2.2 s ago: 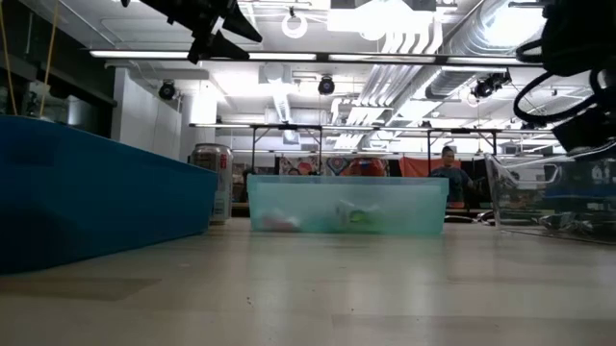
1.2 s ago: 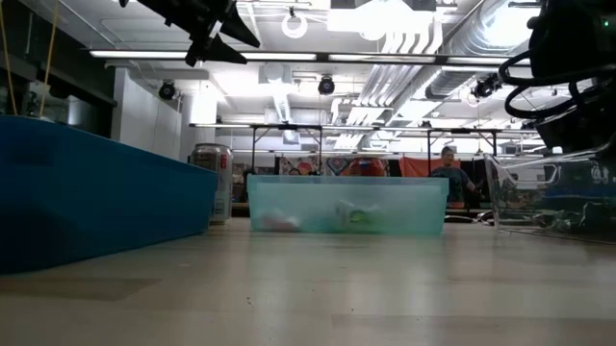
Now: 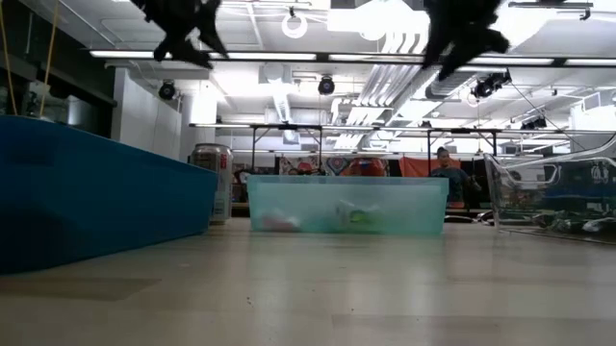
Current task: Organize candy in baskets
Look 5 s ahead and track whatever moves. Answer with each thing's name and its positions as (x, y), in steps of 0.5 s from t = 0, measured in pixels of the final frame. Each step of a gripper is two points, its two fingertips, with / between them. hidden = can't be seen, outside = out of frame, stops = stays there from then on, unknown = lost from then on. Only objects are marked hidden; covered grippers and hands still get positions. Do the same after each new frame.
small wrapped candy: hidden hidden hidden (222, 142) (284, 71) (304, 41) (307, 32) (340, 48) (391, 70) hidden hidden
robot's left gripper: (213, 71)/(227, 61) (188, 176)/(206, 174) (191, 209)/(209, 209) (209, 188)/(210, 188) (277, 72)/(277, 72) (297, 37)/(297, 37) (301, 28)/(301, 27) (285, 30)/(290, 21) (239, 74)/(250, 56) stops
robot's right gripper: (424, 72)/(438, 80) (385, 59)/(399, 71) (384, 57)/(399, 70) (384, 57)/(398, 69) (330, 19)/(336, 39) (309, 26)/(316, 43) (309, 27)/(313, 34) (334, 40)/(334, 40) (478, 69)/(478, 69) outside outside

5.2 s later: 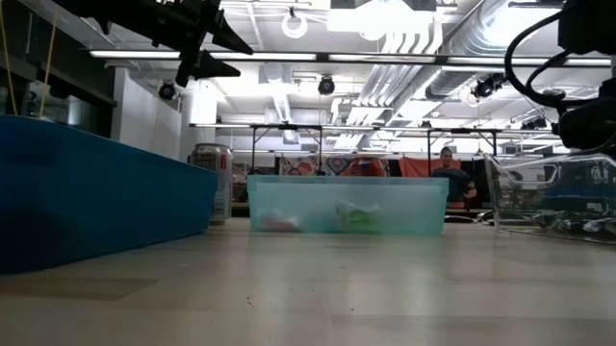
robot's left gripper: (241, 74)/(253, 55) (237, 67)/(247, 48) (226, 56)/(235, 35) (211, 75)/(228, 61) (102, 149)/(122, 153) (88, 202)/(106, 206) (84, 218)/(97, 221) (151, 168)/(151, 168) (258, 21)/(258, 21) outside outside
robot's right gripper: outside outside (394, 26)/(408, 49) (338, 9)/(345, 33) (337, 19)/(343, 43) (339, 35)/(347, 57) (339, 35)/(347, 57) (338, 30)/(345, 52) outside/(338, 24) outside/(340, 17) outside

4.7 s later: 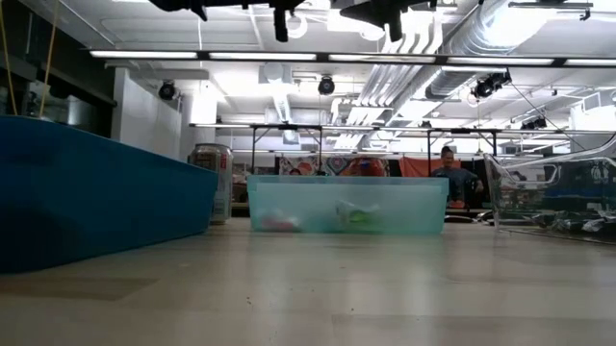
robot's left gripper: outside outside outside (310, 10)/outside (269, 89)/(277, 69) (273, 90)/(281, 69) (272, 90)/(280, 69) (250, 75)/(258, 56) (171, 142)/(187, 141) (137, 187)/(149, 192) (137, 195)/(137, 195)
robot's right gripper: outside/(340, 13) outside outside (351, 11)/(351, 11) (563, 96)/(563, 96) outside outside outside (466, 84)/(484, 101) (428, 81)/(443, 98) (429, 83)/(442, 99)

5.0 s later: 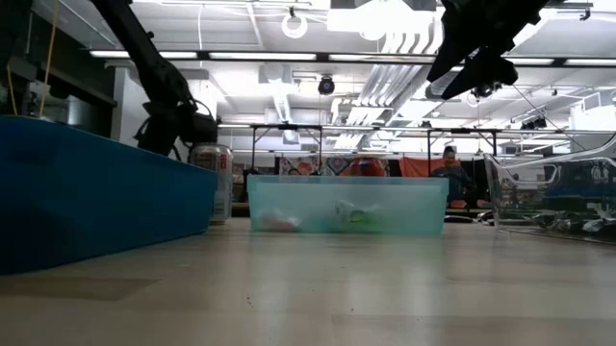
robot's left gripper: (135, 196)/(135, 196) (125, 203)/(125, 203) (189, 187)/(189, 187) (144, 173)/(144, 173) (137, 195)/(137, 195) (125, 204)/(125, 204) (130, 217)/(130, 217) (175, 216)/(175, 216) (203, 183)/(203, 183) (183, 167)/(186, 167) (187, 193)/(202, 192)
robot's right gripper: (429, 83)/(442, 99) (430, 81)/(443, 99) (428, 76)/(438, 94) (420, 75)/(430, 89) (418, 84)/(433, 97) (421, 87)/(436, 99) (421, 88)/(436, 101) (420, 87)/(435, 100) (418, 85)/(432, 97) (408, 72)/(422, 89) (409, 74)/(427, 90)

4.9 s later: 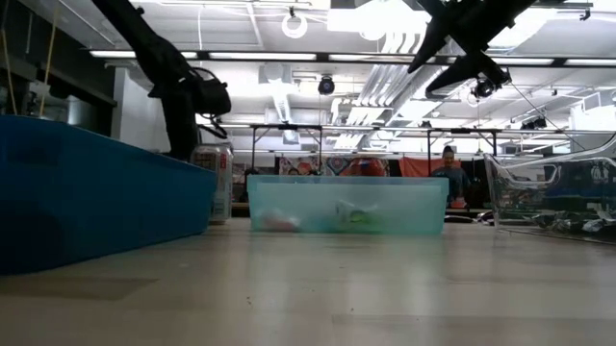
small wrapped candy: hidden hidden hidden (239, 121) (309, 39) (317, 30) (328, 29) (364, 37) hidden hidden hidden
robot's left gripper: (189, 192)/(202, 191) (188, 203)/(206, 201) (188, 218)/(203, 216) (248, 129)/(248, 129) (310, 35)/(310, 35) (318, 22)/(318, 22) (317, 24)/(318, 22) (270, 59)/(278, 47) (269, 77)/(279, 64) (269, 79)/(278, 67) (261, 93)/(272, 83)
robot's right gripper: (409, 74)/(426, 90) (409, 80)/(428, 95) (403, 91)/(421, 105) (378, 52)/(389, 72) (334, 9)/(340, 31) (307, 26)/(316, 44) (314, 41)/(315, 43) (398, 67)/(398, 68) (594, 74)/(594, 74) outside outside

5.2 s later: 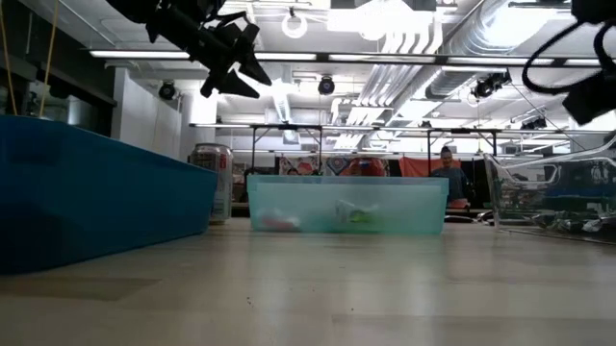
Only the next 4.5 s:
dark shiny wrapped candy: (487, 218) (487, 218) (487, 218) (487, 218) (488, 219) (489, 218) (472, 181) (465, 107) (526, 87) (586, 68)
robot's left gripper: (259, 96)/(270, 86) (260, 93)/(271, 82) (263, 89)/(273, 77) (270, 68)/(277, 50) (270, 67)/(277, 49) (270, 67)/(277, 50) (270, 67)/(277, 50) (280, 52)/(286, 34) (329, 35)/(332, 14) (320, 45)/(324, 27)
robot's right gripper: outside (502, 69)/(515, 81) (475, 152)/(498, 155) (485, 206)/(503, 205) (499, 226)/(512, 219) (502, 224)/(506, 223) (468, 183)/(468, 183) (406, 73)/(406, 73) (349, 4)/(349, 4) (467, 49)/(467, 50)

